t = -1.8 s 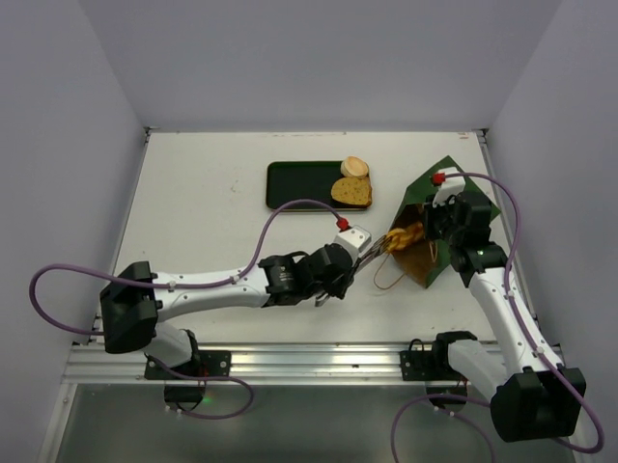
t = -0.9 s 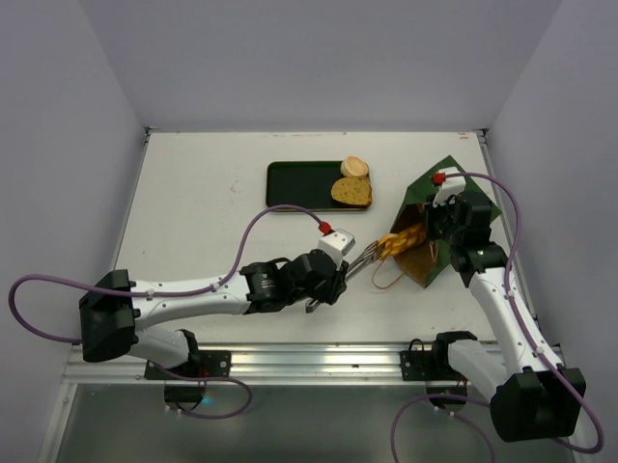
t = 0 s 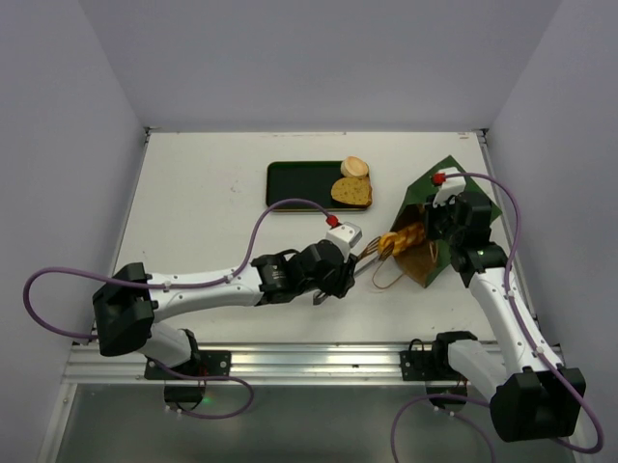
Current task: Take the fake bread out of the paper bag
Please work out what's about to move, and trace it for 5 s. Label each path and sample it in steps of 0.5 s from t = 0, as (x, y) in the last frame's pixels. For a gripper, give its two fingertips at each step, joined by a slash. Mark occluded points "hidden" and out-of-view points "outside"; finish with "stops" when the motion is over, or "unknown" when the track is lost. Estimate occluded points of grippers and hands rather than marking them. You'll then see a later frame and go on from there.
braided bread: (408, 236) (408, 236) (401, 233) (391, 231) (380, 236) (352, 229) (335, 202) (311, 150) (312, 153) (308, 176) (303, 183)
metal tongs: (352, 269) (352, 269) (341, 272) (329, 272) (314, 276) (285, 277) (278, 255) (267, 203) (262, 198) (257, 212) (252, 217)
robot's left gripper: (342, 275)/(353, 281) (345, 274)/(352, 278) (334, 276)/(340, 280) (320, 281)/(326, 285) (306, 284)/(312, 287) (278, 285)/(283, 289) (268, 266)/(275, 270) (264, 203)/(271, 204) (256, 206)/(261, 207) (252, 221)/(257, 222) (247, 227)/(252, 227)

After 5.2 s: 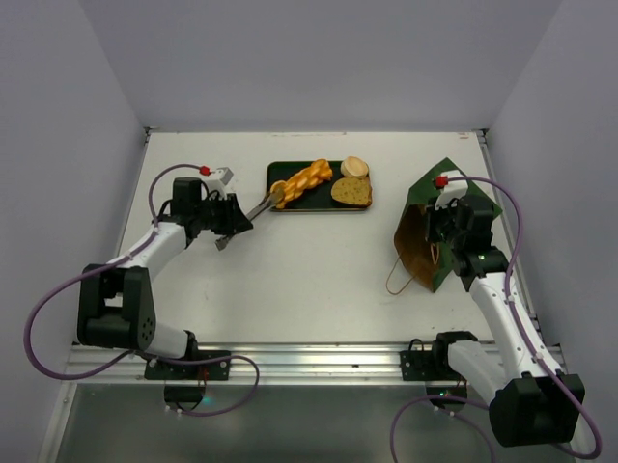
green paper bag: (443, 223) (443, 223) (443, 223) (430, 224) (418, 221) stops
metal tongs: (250, 218) (247, 211) (239, 195) (282, 244) (334, 320) (365, 294) (386, 270) (395, 262) (401, 259) (385, 267) (358, 270)
robot's left gripper: (245, 225)/(252, 226) (240, 221)/(251, 221) (232, 204)/(242, 204) (281, 257)/(285, 260) (323, 325)/(326, 331) (360, 286)/(368, 296) (363, 269)/(373, 281) (361, 267)/(372, 280) (367, 266)/(378, 278) (370, 272)/(373, 276) (357, 283)/(360, 287)
robot's right gripper: (423, 217)/(424, 217) (423, 217)/(423, 217) (423, 217)/(423, 217) (408, 223)/(408, 223) (404, 221)/(404, 221) (404, 223)/(405, 222) (404, 222)/(405, 222) (404, 222)/(405, 222) (404, 223)/(404, 222) (404, 224)/(404, 223) (407, 220)/(408, 219)

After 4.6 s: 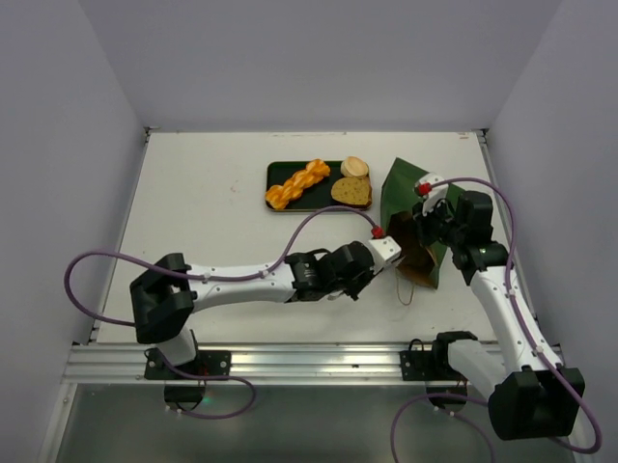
small dark brown bun: hidden hidden (380, 243) (324, 192) (318, 187) (320, 189) (322, 193) stops
metal tongs: (380, 269) (350, 270) (319, 272) (288, 225) (287, 214) (289, 213) (287, 206) (286, 199) (305, 222) (343, 271) (376, 291)
robot's left gripper: (365, 277)/(368, 281) (348, 290)/(351, 294) (309, 287)/(312, 292) (278, 228)/(282, 229) (281, 223)/(285, 224) (281, 222)/(290, 224) (279, 216)/(292, 218) (278, 203)/(288, 205) (301, 248)/(304, 251) (333, 314)/(336, 317) (374, 293)/(380, 294)

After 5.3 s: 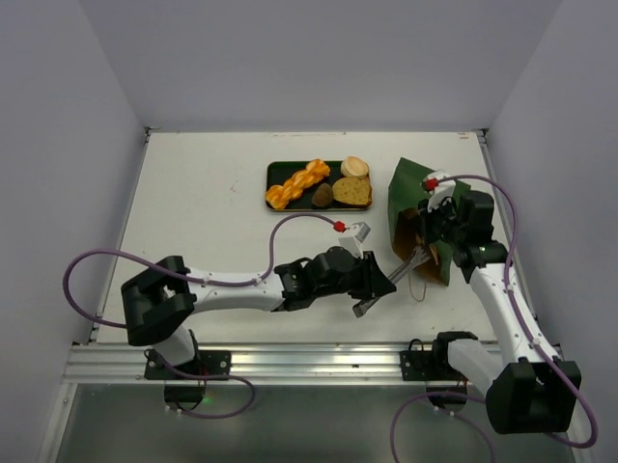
tan bagel: (428, 238) hidden hidden hidden hidden hidden (427, 245) (421, 257) (409, 263) (390, 247) (341, 193)
metal tongs: (391, 281) (392, 268) (392, 265) (392, 265) (395, 261) (394, 261) (386, 266) (374, 278) (355, 284) (330, 270) (292, 226)
robot's left gripper: (388, 286)/(394, 286) (388, 279)/(395, 278) (381, 277)/(394, 274) (382, 276)/(395, 272) (388, 273)/(400, 269) (392, 271)/(397, 269) (385, 273)/(391, 273) (370, 286)/(375, 287) (350, 293)/(355, 294) (321, 282)/(326, 284) (286, 224)/(291, 224)

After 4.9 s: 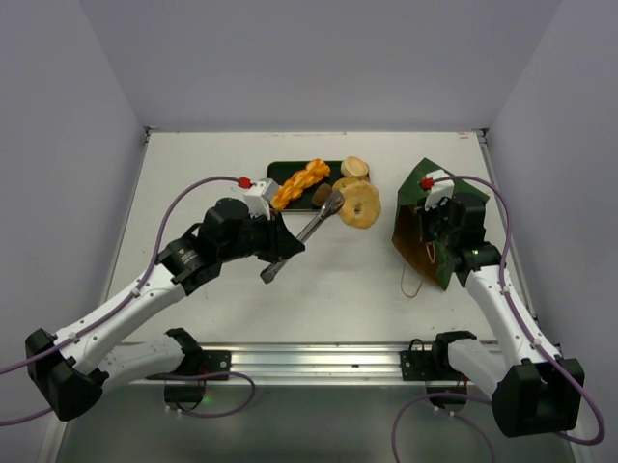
tan bagel: (358, 205) (299, 167) (282, 172) (284, 171) (289, 169) (289, 172) stops
green paper bag: (436, 222) (436, 222) (436, 222) (436, 222) (436, 222) (436, 222) (435, 222) (432, 223) (428, 224) (420, 219) (421, 218)
metal tongs: (303, 236) (266, 201) (256, 203) (257, 201) (259, 198) (260, 202) (260, 201) (269, 208) (279, 215) (295, 261) (332, 290)
robot's left gripper: (298, 245)/(303, 246) (265, 203)/(269, 201) (254, 210)/(258, 207) (256, 209)/(260, 206) (259, 206)/(263, 203) (259, 211)/(264, 207) (256, 211)/(263, 205) (249, 209)/(257, 203) (251, 205)/(257, 202) (288, 272)/(293, 273) (325, 304)/(331, 305)

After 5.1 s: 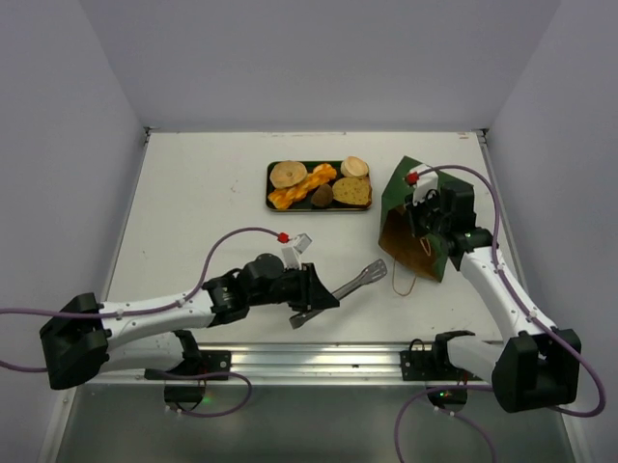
metal tongs: (339, 293) (371, 276) (388, 262) (398, 251) (405, 243) (410, 237) (415, 235) (418, 232) (419, 231) stops
robot's left gripper: (332, 302)/(339, 302) (367, 284)/(374, 283) (384, 271)/(392, 268) (384, 261)/(392, 256) (395, 249)/(403, 242) (396, 244)/(404, 236) (398, 243)/(406, 235) (401, 241)/(409, 234) (401, 239)/(410, 232) (400, 238)/(409, 230) (405, 234)/(408, 231)

